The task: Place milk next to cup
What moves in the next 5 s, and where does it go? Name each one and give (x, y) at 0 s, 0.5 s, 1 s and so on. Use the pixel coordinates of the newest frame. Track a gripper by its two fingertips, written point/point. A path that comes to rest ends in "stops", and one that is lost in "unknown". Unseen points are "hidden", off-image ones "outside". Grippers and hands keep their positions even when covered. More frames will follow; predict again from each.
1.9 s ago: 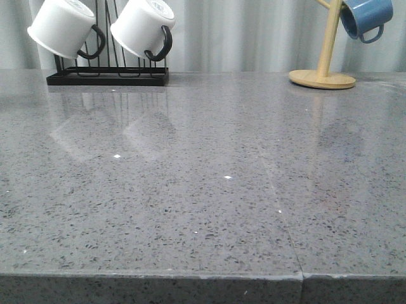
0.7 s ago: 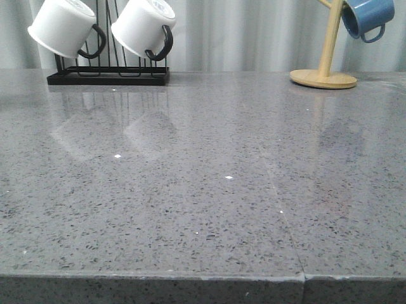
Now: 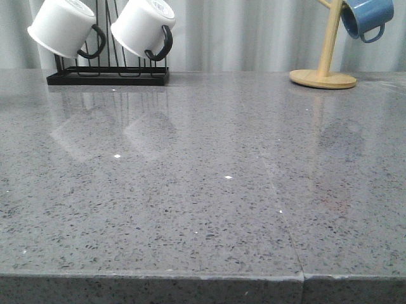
white HOME mug: hidden hidden hidden hidden hidden (353, 44) (274, 78) (262, 85) (262, 87) stops
robot's right gripper: outside outside outside outside outside outside (301, 45)/(304, 44) (300, 45)/(316, 43) (374, 11)/(385, 10) outside outside

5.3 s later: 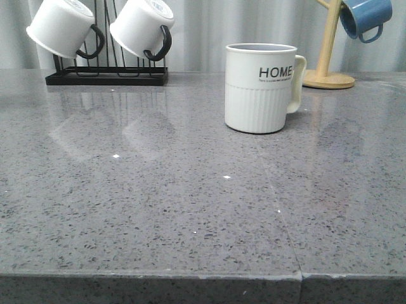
blue and white milk carton: hidden hidden hidden hidden hidden hidden (82, 34) (163, 56) (186, 60) (190, 61) (191, 61)

